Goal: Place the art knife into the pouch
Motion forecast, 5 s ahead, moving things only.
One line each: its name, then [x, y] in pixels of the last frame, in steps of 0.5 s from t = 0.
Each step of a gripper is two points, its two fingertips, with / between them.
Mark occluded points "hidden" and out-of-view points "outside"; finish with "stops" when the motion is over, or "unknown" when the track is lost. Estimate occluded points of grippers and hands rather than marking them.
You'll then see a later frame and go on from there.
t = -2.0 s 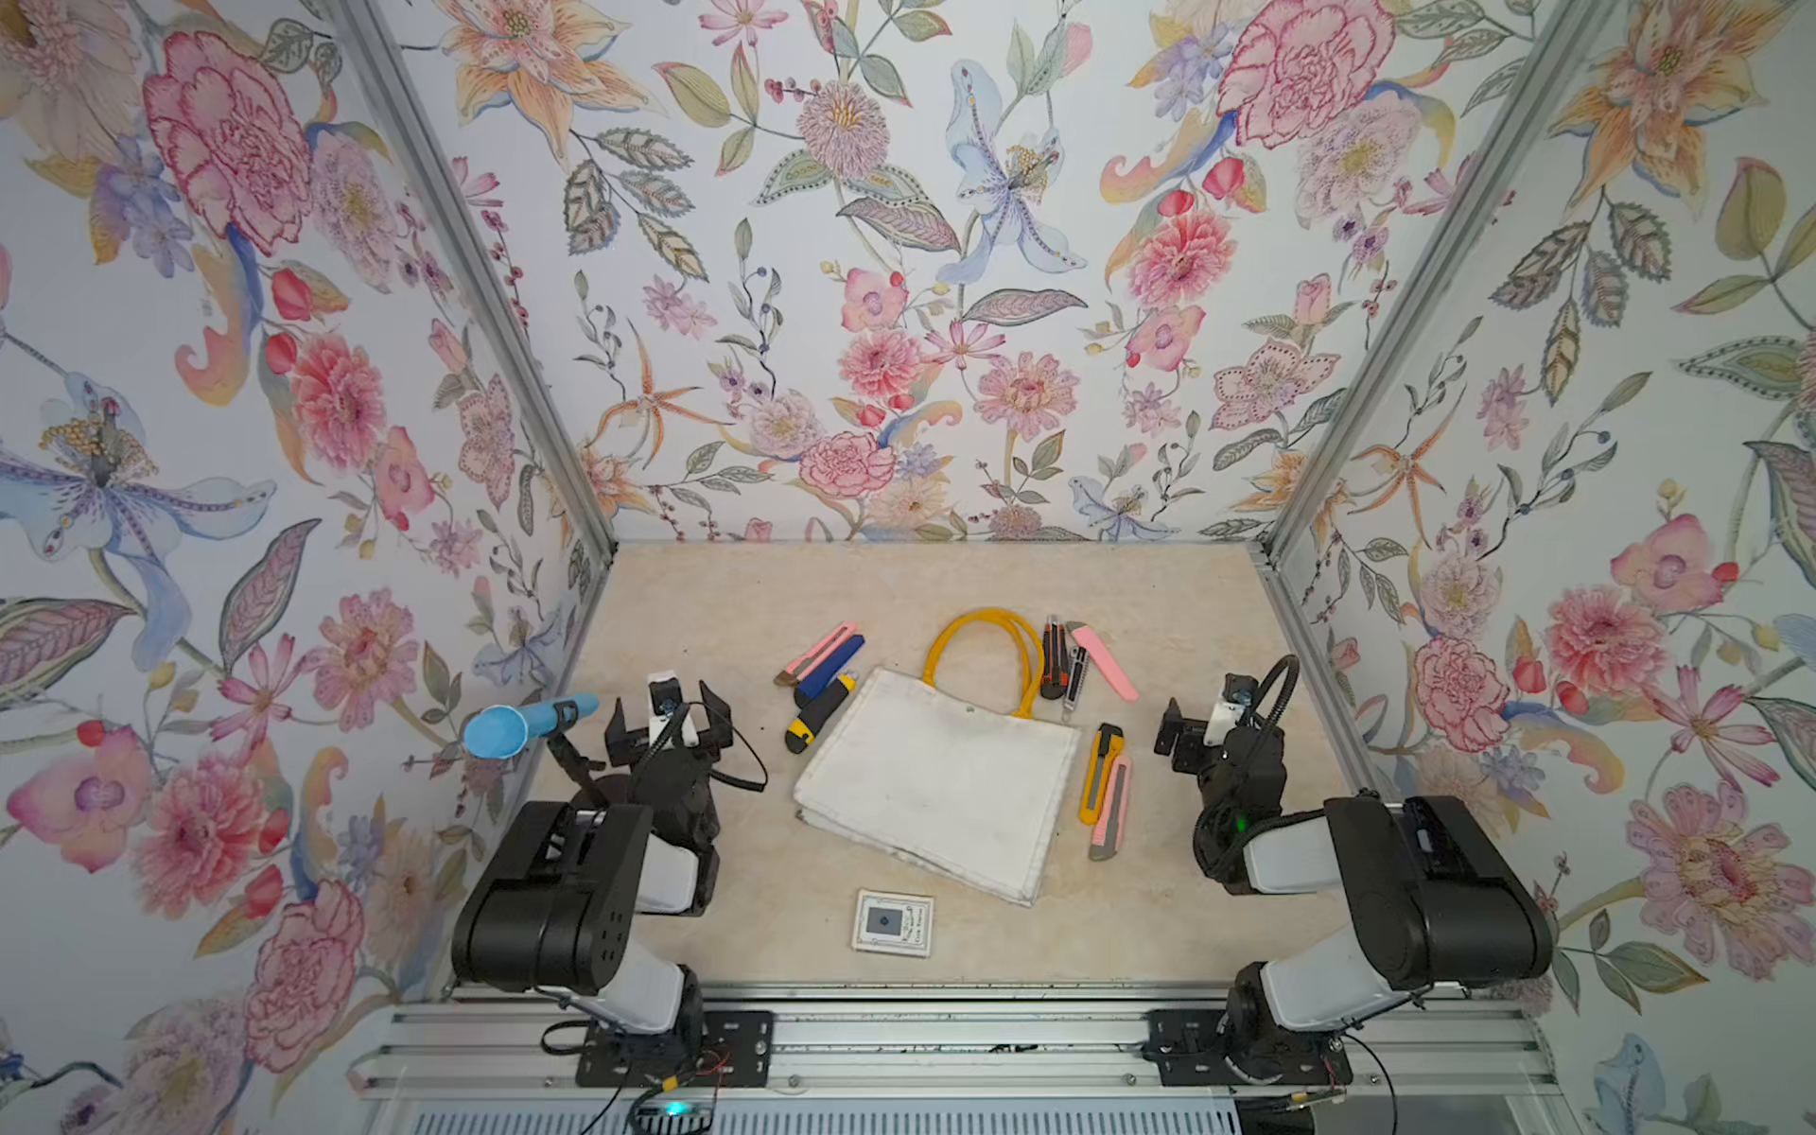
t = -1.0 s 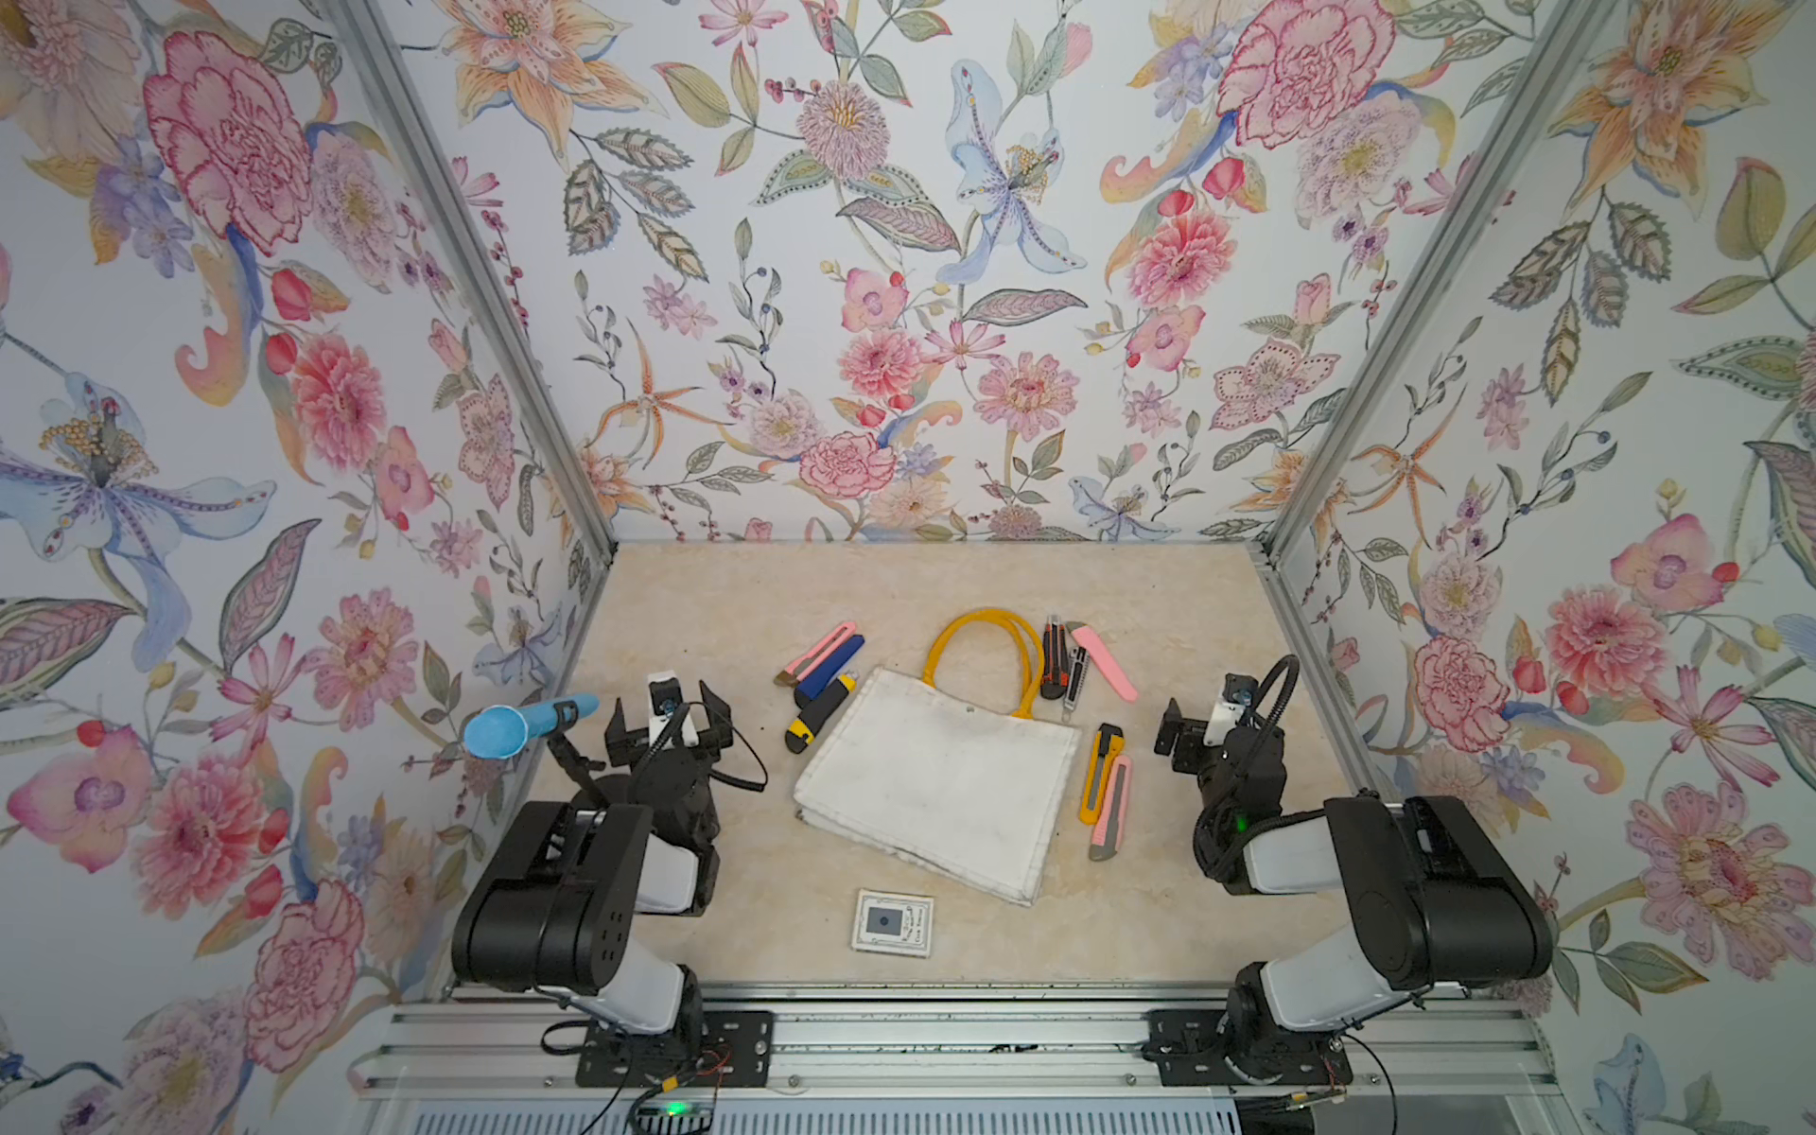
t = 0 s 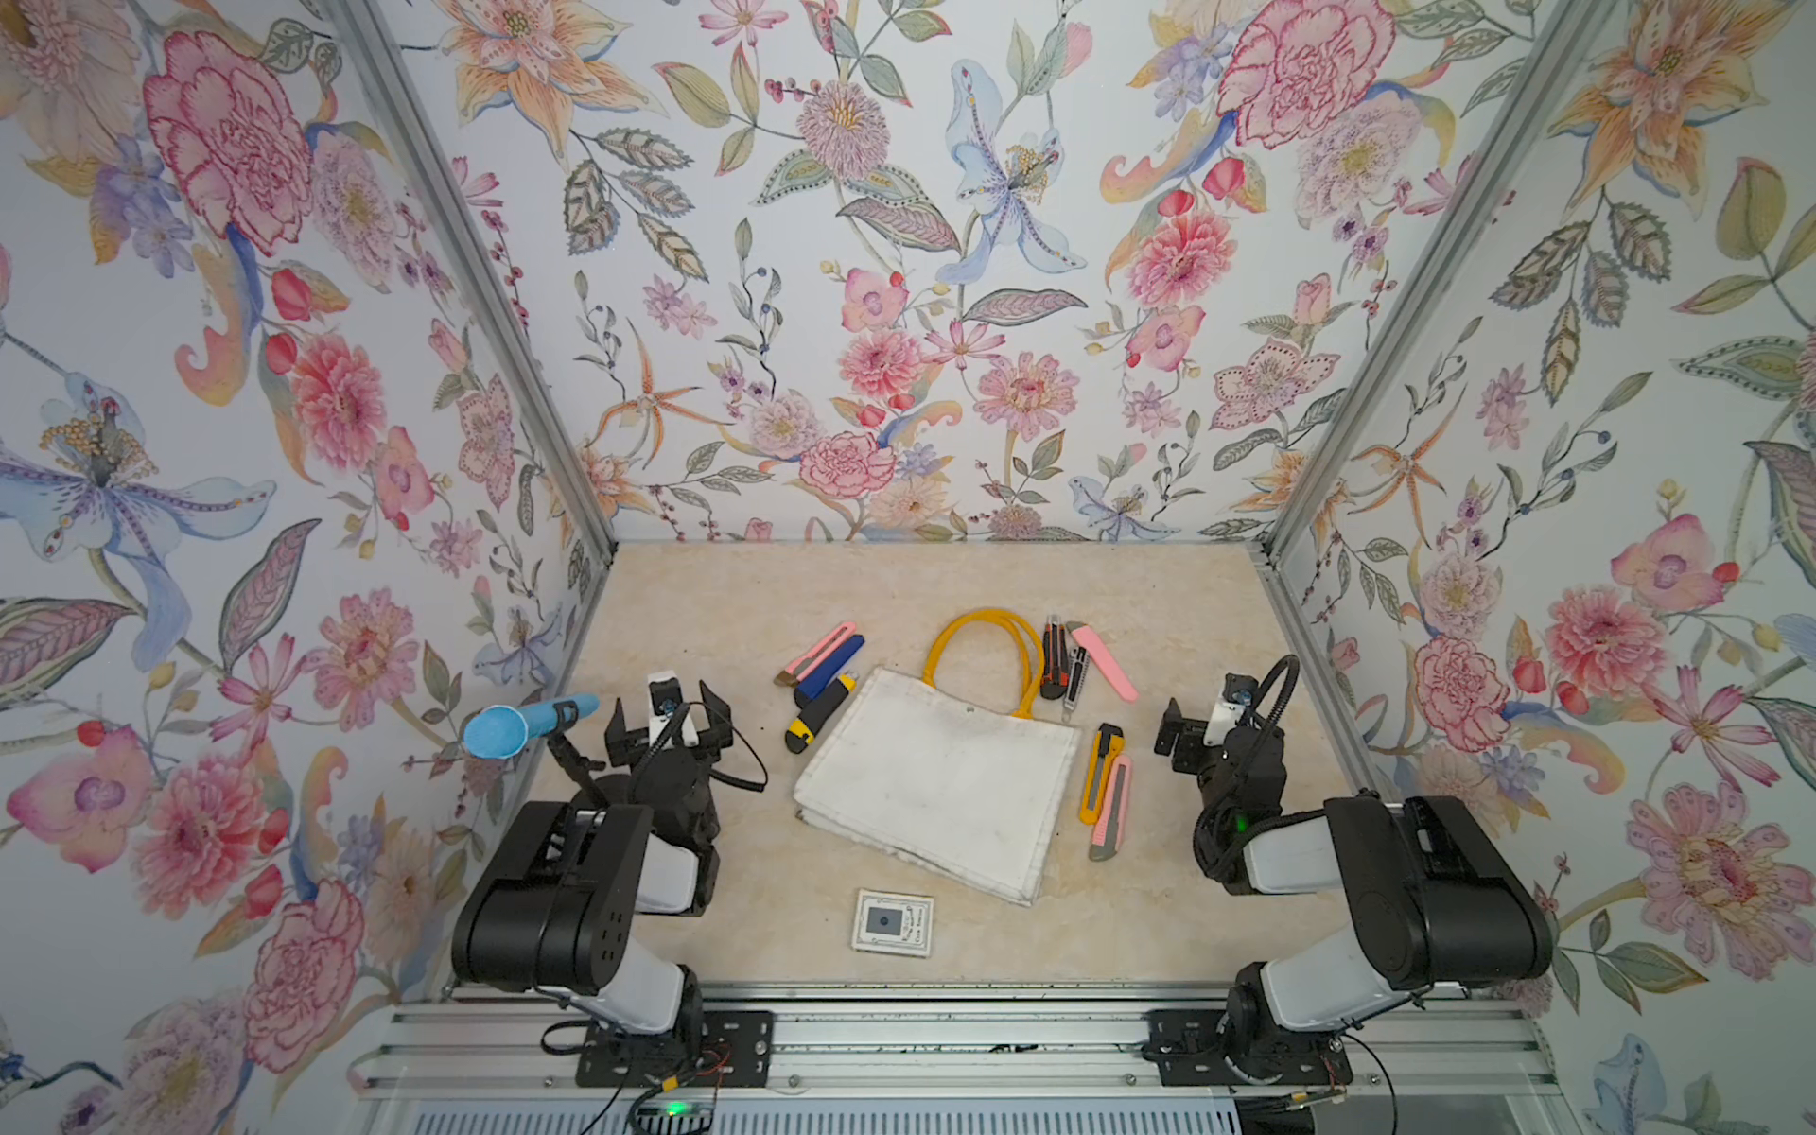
robot's left gripper: [622, 703]/[698, 687] [622, 703]/[698, 687] [622, 703]/[698, 687] [622, 703]/[698, 687] [624, 703]/[701, 688] [644, 577]/[731, 566] [761, 566]/[817, 546] [772, 620]/[829, 598] [794, 619]/[850, 601] [757, 625]/[828, 606] [765, 662]/[834, 644]
robot's right gripper: [1172, 703]/[1245, 713] [1172, 703]/[1245, 713] [1172, 703]/[1245, 713] [1172, 703]/[1245, 713] [1173, 703]/[1246, 713] [1095, 589]/[1170, 587] [948, 588]/[1001, 602] [885, 640]/[952, 650] [866, 630]/[942, 627] [1045, 639]/[1114, 666] [1082, 724]/[1135, 748]

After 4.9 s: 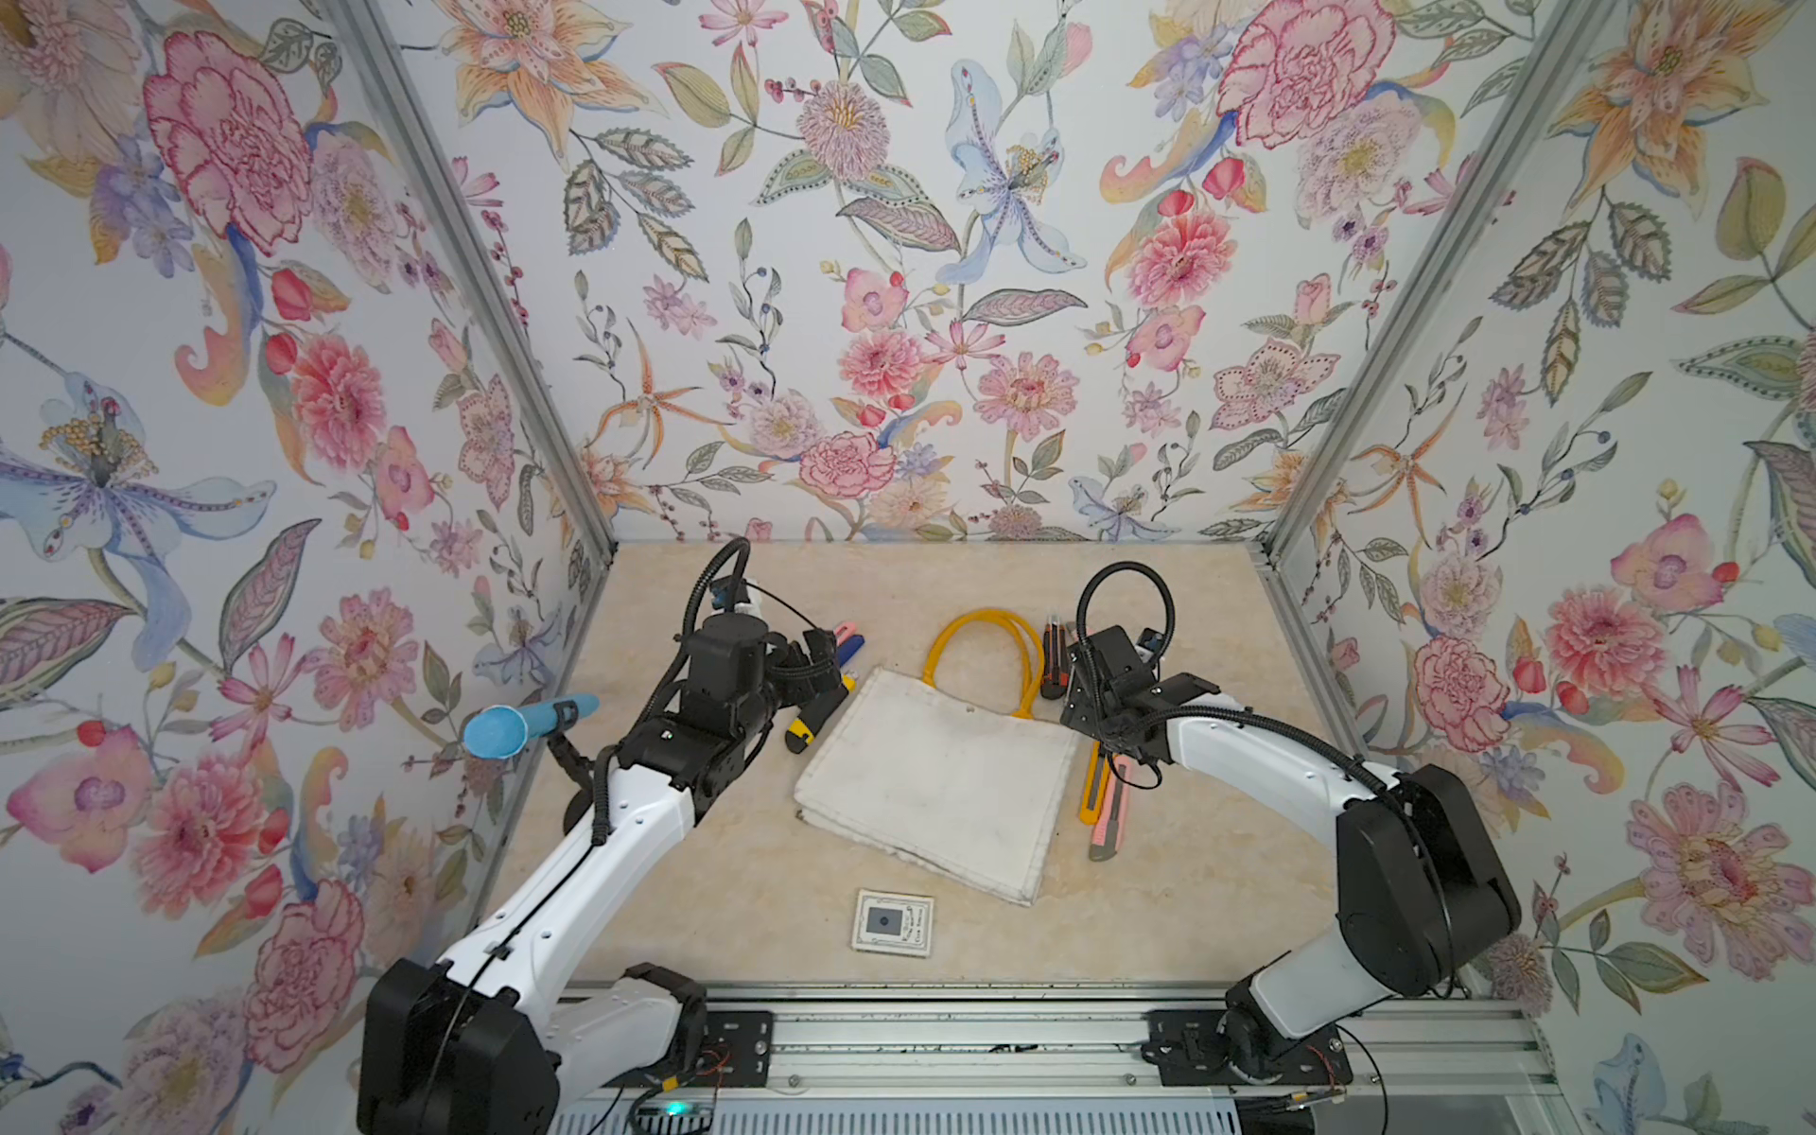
yellow art knife with black end: [1098, 772] [1084, 763] [1072, 754] [1062, 754] [1057, 759] [1061, 759] [1065, 763] [1067, 766] [1067, 766] hidden hidden
robot's left gripper: [763, 657]/[832, 638] [769, 672]/[837, 652] [780, 680]/[846, 661] [783, 674]/[850, 656] [788, 677]/[854, 660] [840, 634]/[905, 632] [963, 612]/[1022, 624] [983, 661]/[1036, 674] [1011, 676]/[1051, 686] [1037, 648]/[1069, 653] [1057, 622]/[1059, 622]
robot's right gripper: [1081, 706]/[1135, 731] [1061, 733]/[1107, 756] [1048, 723]/[1074, 737] [1039, 723]/[1058, 733] [1035, 727]/[1042, 731] [1031, 728]/[1034, 729] [1035, 703]/[1038, 705] [1037, 702]/[1041, 703] [1031, 713]/[1034, 714] [1042, 717]/[1046, 718] [1061, 713]/[1065, 714]

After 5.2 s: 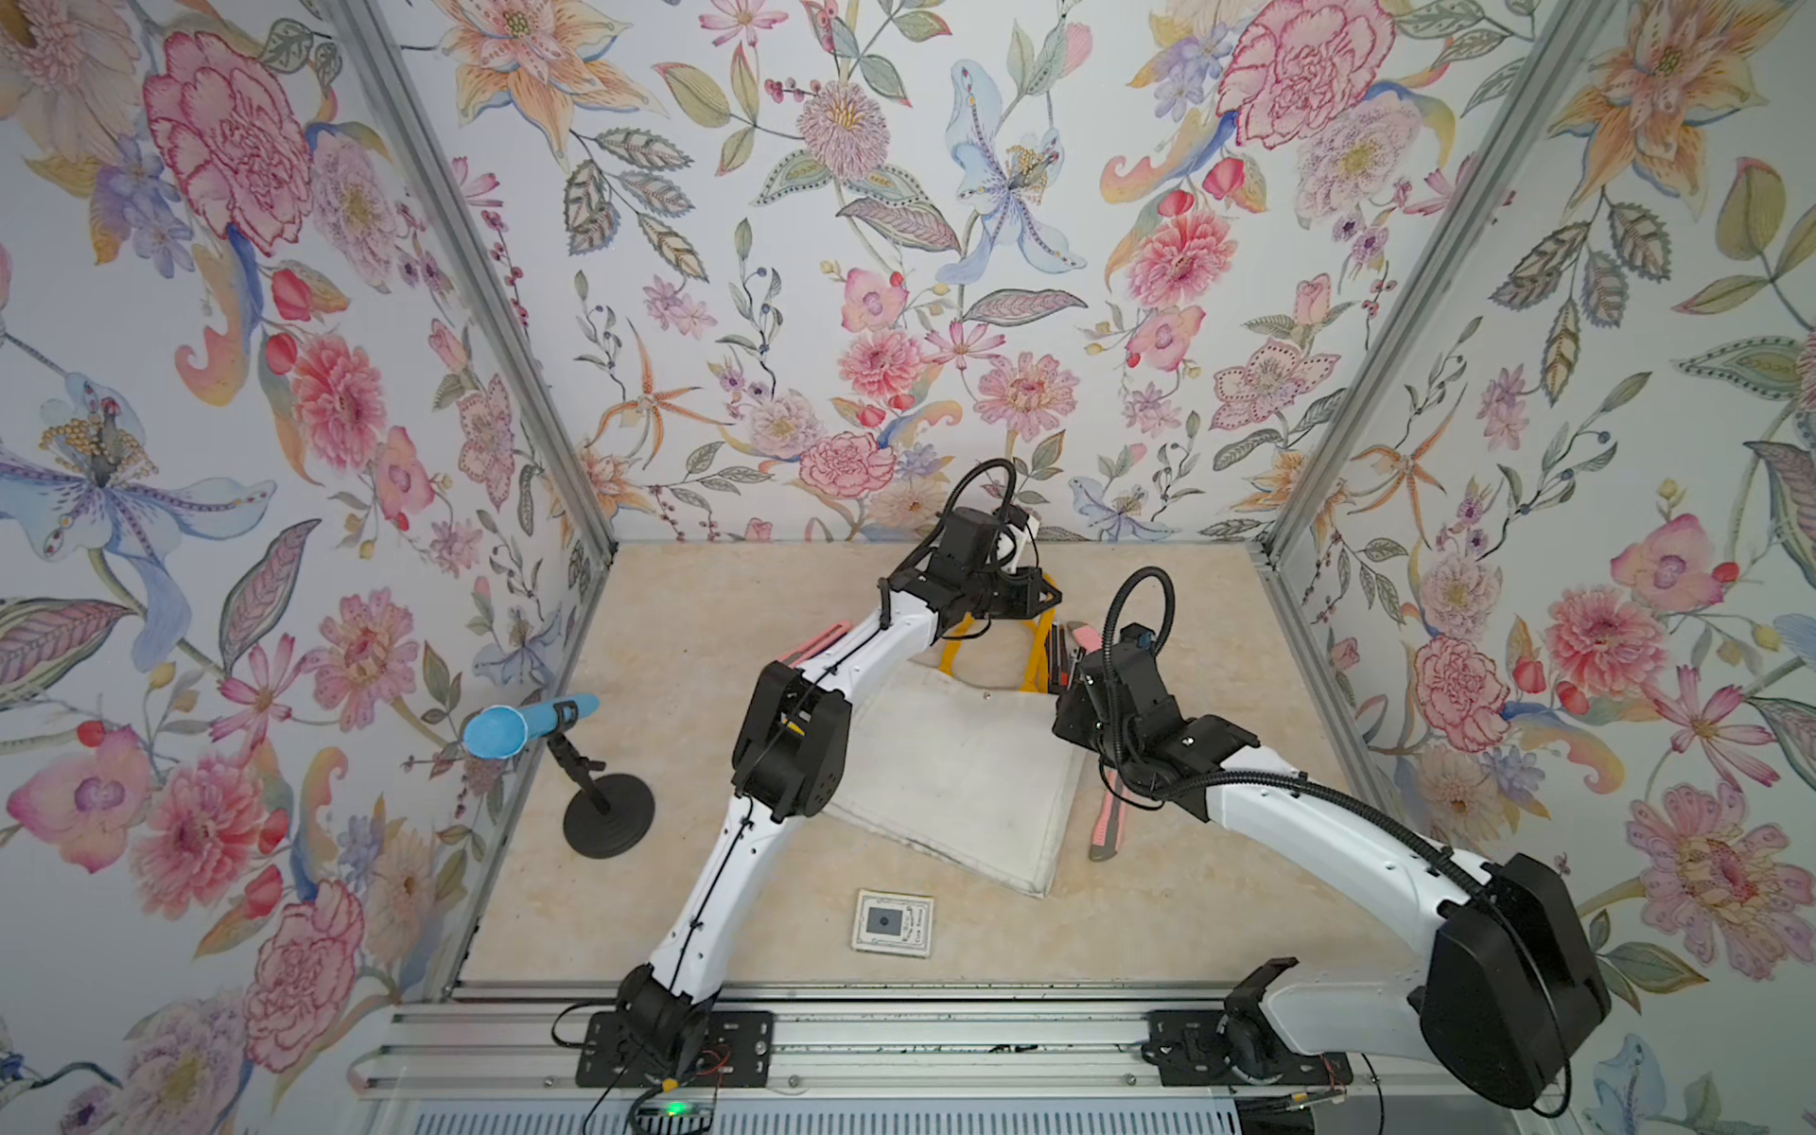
white pouch with yellow handles: [950, 758] [941, 731] [931, 704] [931, 701] [922, 689] [924, 683] [954, 634] [1004, 616] [1016, 624] [977, 682] [979, 692]
robot's left gripper: [1055, 594]/[1058, 594] [1055, 511]/[1057, 512] [1005, 566]/[1007, 569] [990, 557]/[993, 560] [991, 537]/[993, 541] [990, 537]/[993, 540] [885, 501]/[889, 504] [805, 519]/[810, 522] [801, 536]/[806, 539] [828, 622]/[833, 624] [794, 628]/[860, 645]
robot's right gripper: [1061, 700]/[1084, 710] [1136, 645]/[1174, 669] [1086, 621]/[1127, 644] [980, 683]/[1014, 702] [996, 683]/[1029, 708] [975, 695]/[986, 705] [1038, 629]/[1040, 630] [1137, 634]/[1139, 634] [1172, 627]/[1174, 628] [1065, 664]/[1067, 664] [1057, 662]/[1060, 663]

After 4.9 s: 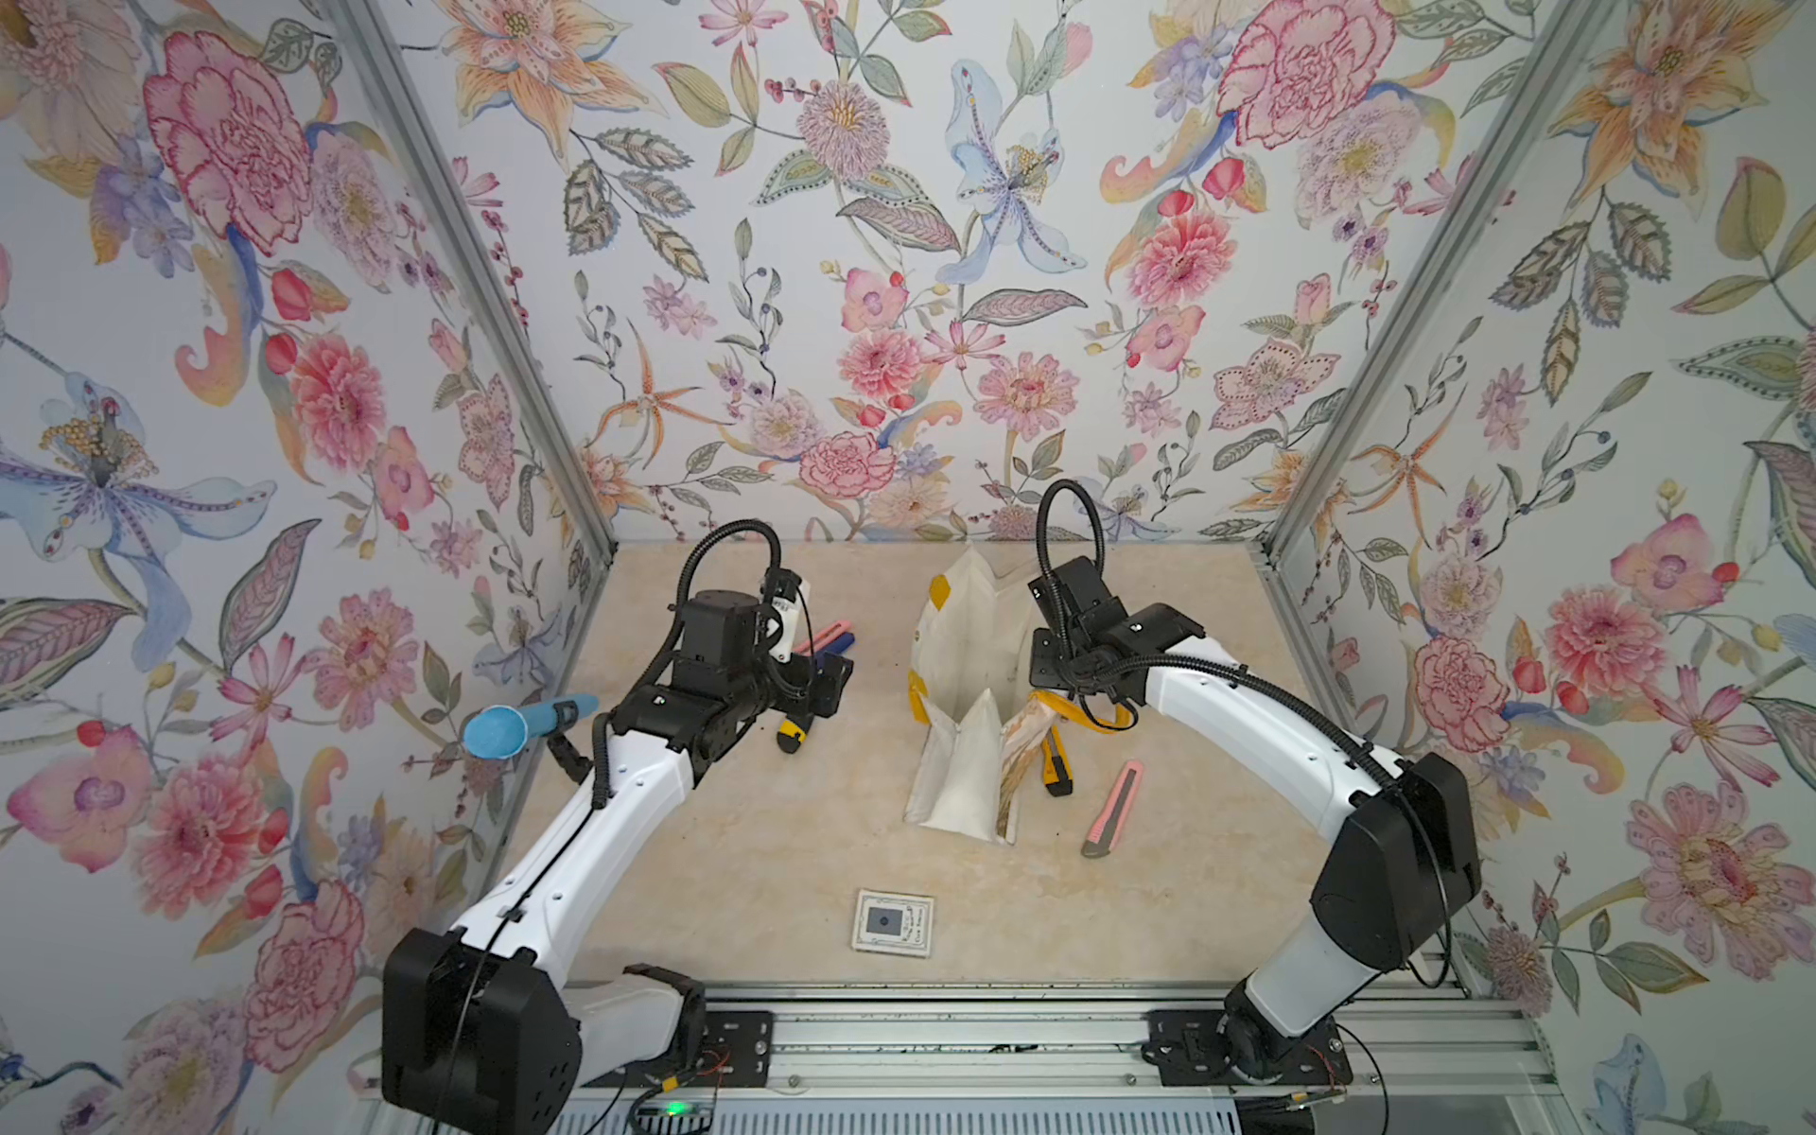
white pouch with yellow handles: [979, 692] [978, 691] [976, 687] [976, 676] [987, 667] [990, 654] [984, 656] [977, 659] [972, 658] stops
robot's left gripper: [786, 650]/[851, 667] [866, 589]/[923, 612] [939, 615]/[972, 632] [922, 607]/[924, 609] [871, 599]/[873, 600] [890, 575]/[892, 576] [907, 608]/[945, 631] [805, 503]/[870, 527] [783, 605]/[826, 623] [796, 628]/[832, 644] [794, 625]/[829, 639]
robot's right gripper: [1057, 663]/[1060, 663] [1054, 660]/[1056, 660] [1044, 653]/[1046, 653] [1059, 646]/[1062, 646] [1103, 634]/[1105, 634] [1098, 623]/[1100, 623] [1057, 640]/[1059, 640] [1050, 629]/[1052, 629] [1037, 626]/[1040, 626] [1039, 616]/[1041, 616] [1041, 609]/[1044, 609]

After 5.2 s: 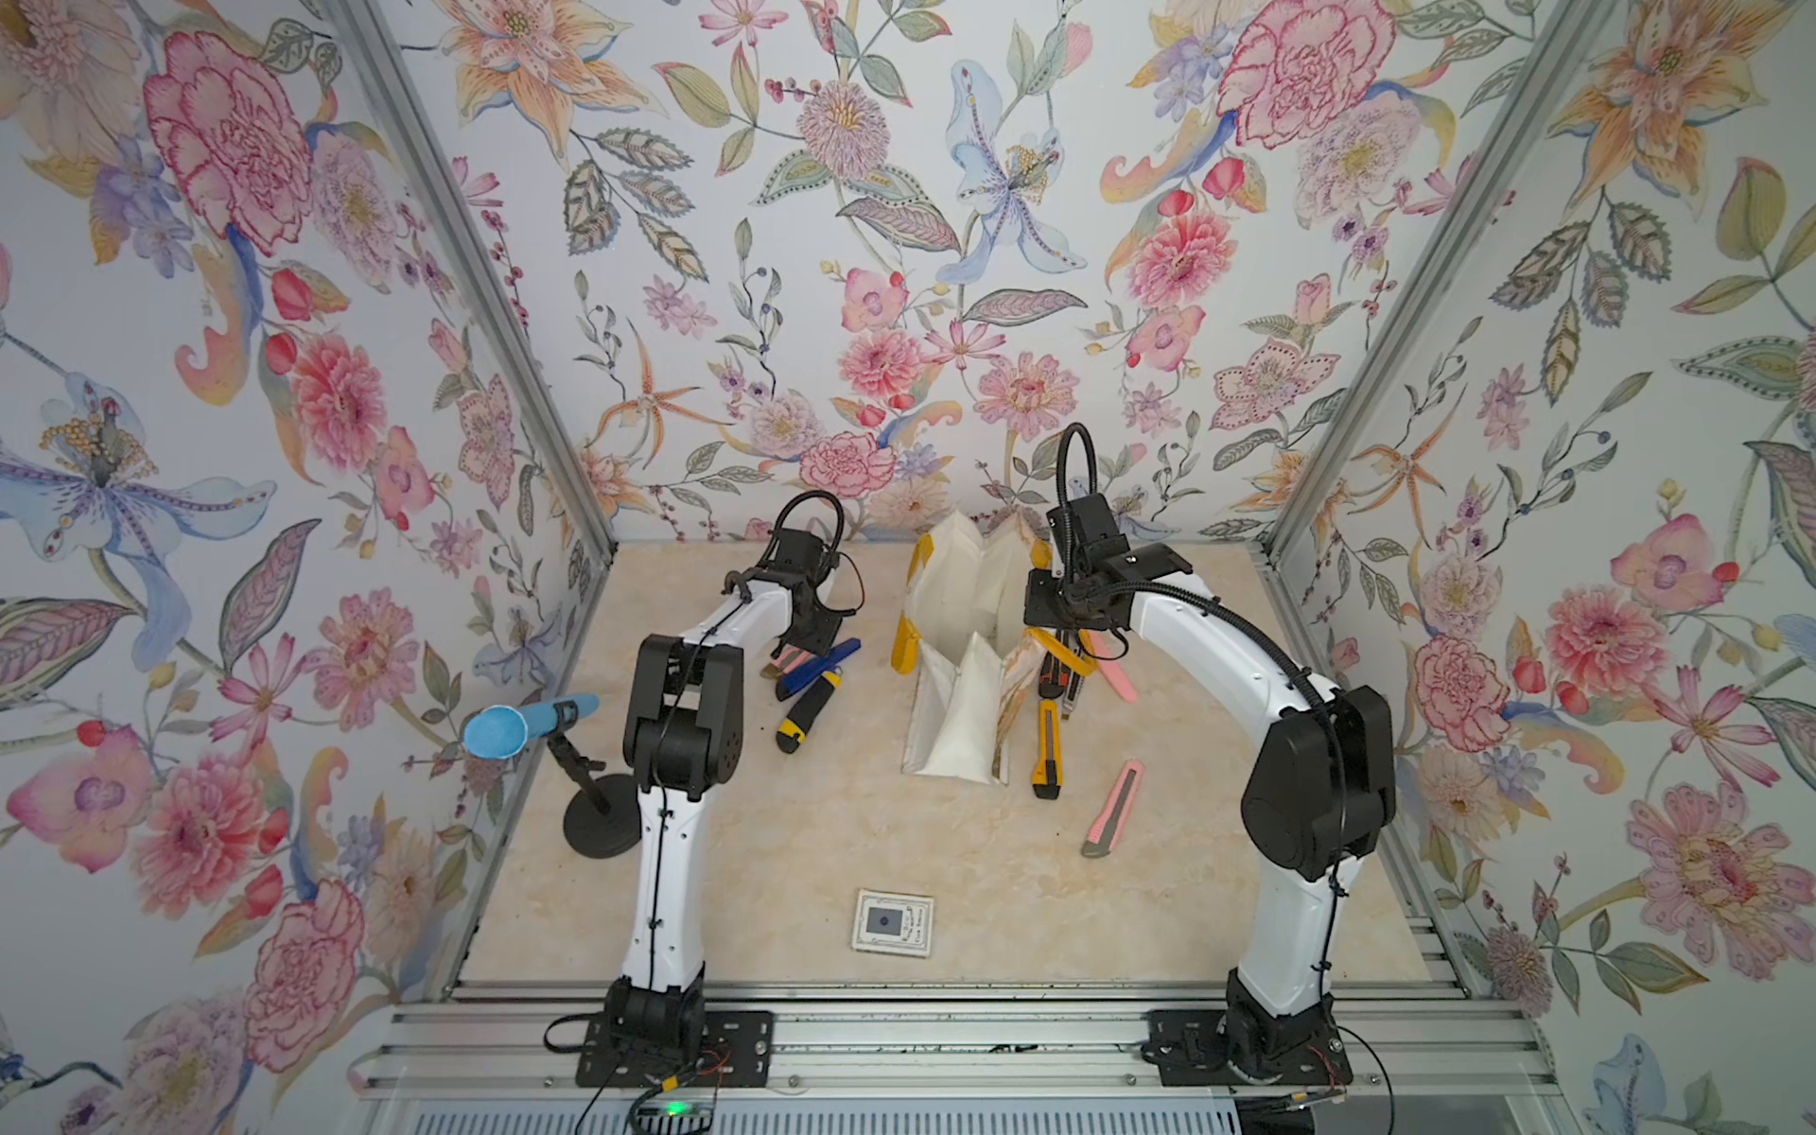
pink art knife: [803, 650] [803, 650] [803, 650] [803, 650] [803, 650] [803, 650] [803, 650] [803, 645] [837, 548] [889, 487] [944, 532]
robot's left gripper: [792, 627]/[825, 640] [800, 634]/[816, 639] [800, 629]/[815, 635] [802, 628]/[813, 632] [784, 647]/[811, 656] [781, 651]/[809, 660] [790, 647]/[808, 651] [791, 647]/[808, 652] [796, 558]/[815, 562] [883, 492]/[902, 499] [946, 538]/[964, 545]
robot's right gripper: [1040, 608]/[1042, 608] [1039, 607]/[1041, 607] [1036, 608]/[1038, 608] [1032, 608]/[1035, 608] [1030, 608]/[1032, 609] [1028, 609]/[1031, 609] [1028, 609]/[1031, 609] [1028, 609]/[1030, 609] [1022, 611]/[1025, 611] [1000, 612]/[1001, 612] [996, 616]/[998, 616]

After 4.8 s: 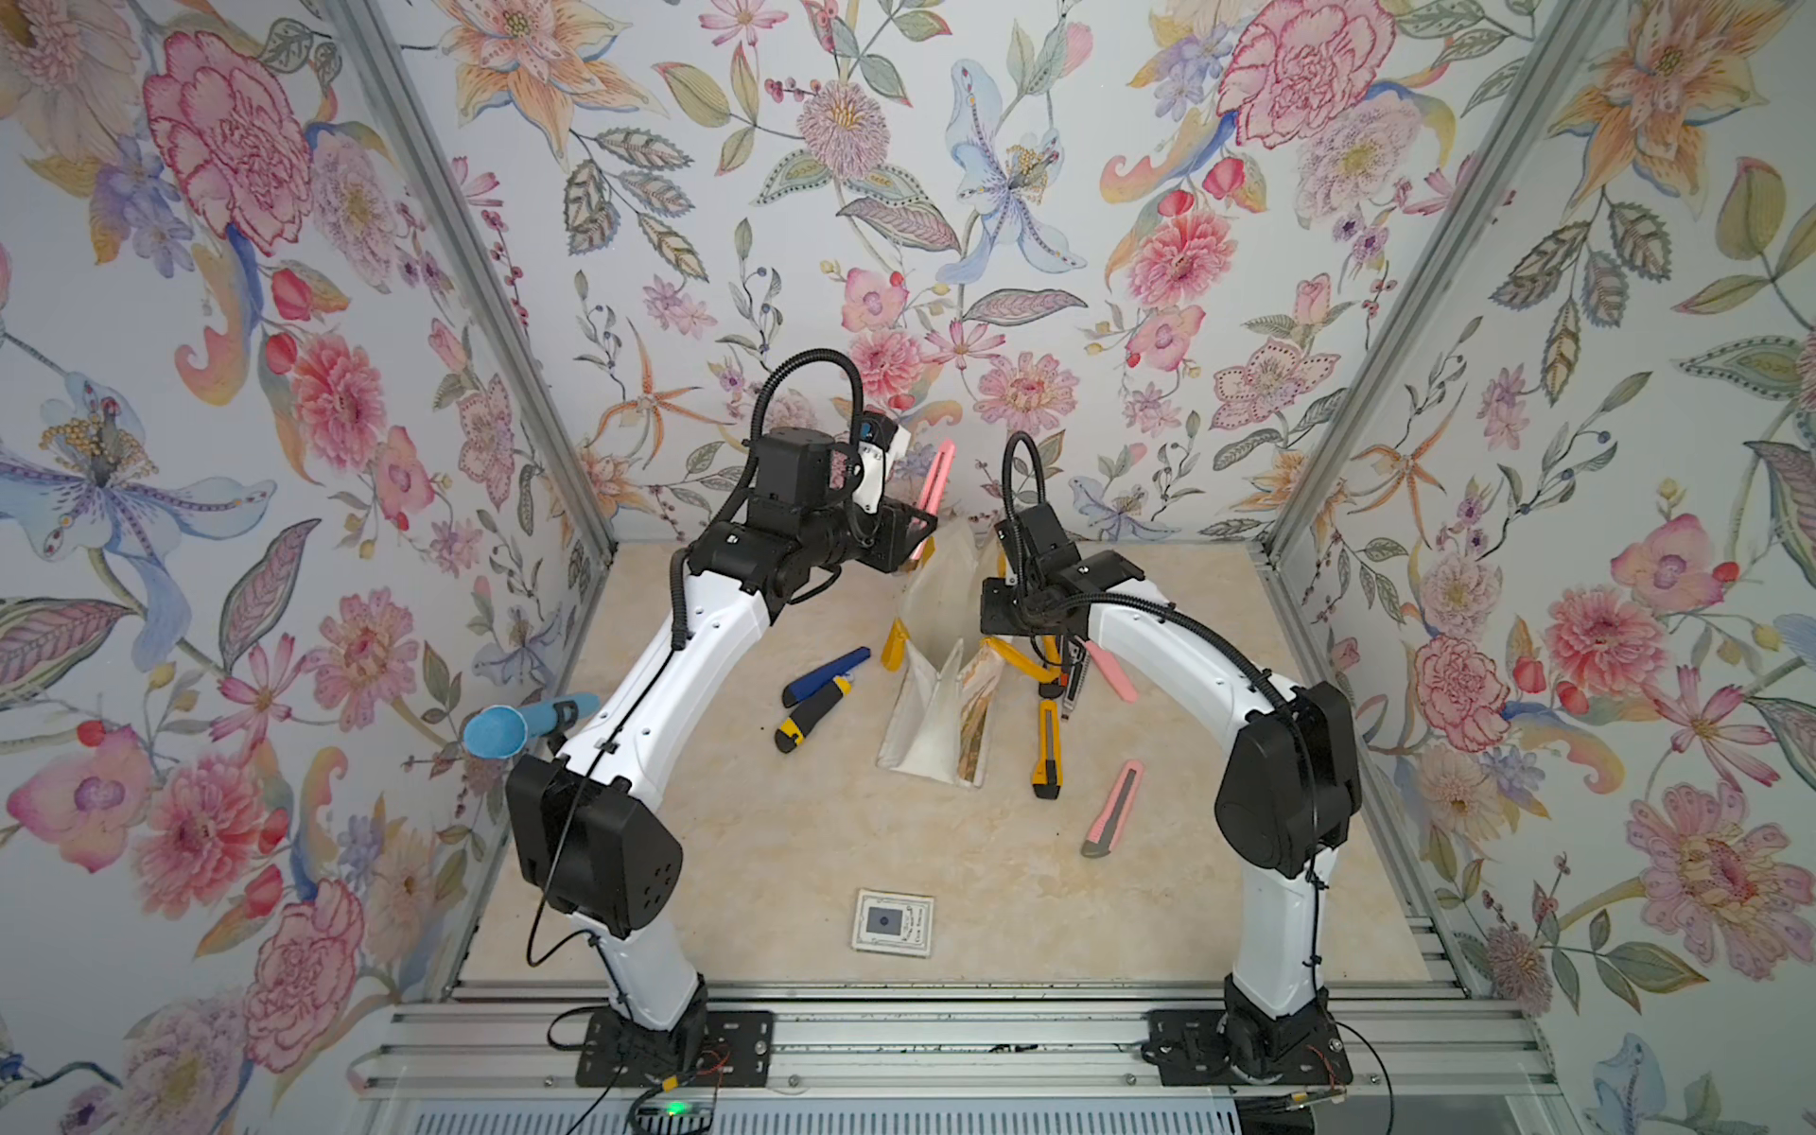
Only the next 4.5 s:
pink art knife: [928, 502] [968, 576] hidden hidden hidden hidden hidden hidden hidden hidden
robot's left gripper: [918, 516]/[937, 523] [955, 588]/[973, 594] [931, 619]/[958, 631] [935, 563]/[974, 580] [767, 499]/[843, 516] [758, 652]/[818, 666] [771, 657]/[822, 671] [780, 669]/[826, 682] [808, 669]/[828, 674] [816, 664]/[835, 668]
robot's right gripper: [995, 614]/[997, 614] [1003, 623]/[1005, 623] [1007, 626]/[1009, 626] [1007, 626]/[1009, 626] [1007, 625]/[1010, 626] [1015, 627]/[1017, 627] [1025, 626]/[1027, 627] [1033, 623]/[1035, 624] stops

